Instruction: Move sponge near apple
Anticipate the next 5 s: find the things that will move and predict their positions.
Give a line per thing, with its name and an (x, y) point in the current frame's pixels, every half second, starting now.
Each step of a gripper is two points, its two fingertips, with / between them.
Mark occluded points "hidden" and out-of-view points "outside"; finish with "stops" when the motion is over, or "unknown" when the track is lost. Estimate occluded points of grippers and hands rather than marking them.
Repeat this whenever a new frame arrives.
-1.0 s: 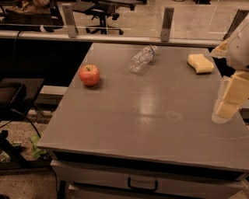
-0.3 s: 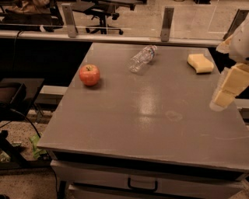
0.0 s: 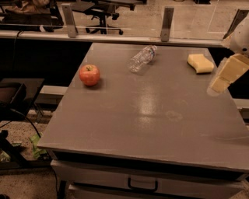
yellow sponge: (201, 64) (201, 64) (201, 64) (201, 64) (201, 64) (201, 64) (200, 64) (197, 61) (192, 55) (178, 55) (161, 59)
robot gripper: (211, 93)/(215, 82) (208, 79)/(211, 70) (203, 73)/(207, 65) (198, 71)/(202, 63) (195, 72)/(201, 62) (192, 73)/(199, 62) (192, 72)/(198, 62) (192, 69)/(197, 62) (190, 63)/(194, 56) (178, 64)/(183, 57) (163, 69)/(168, 61)

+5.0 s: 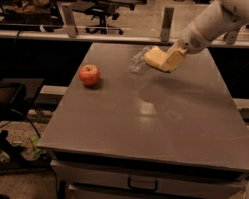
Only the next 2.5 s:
yellow sponge: (161, 59) (145, 65) (134, 71) (127, 76) (124, 78) (123, 79)
robot gripper: (163, 69)/(168, 61) (149, 74)/(154, 66) (139, 80)/(143, 71) (132, 84)/(136, 75) (130, 85)/(133, 77) (128, 86)/(132, 77)

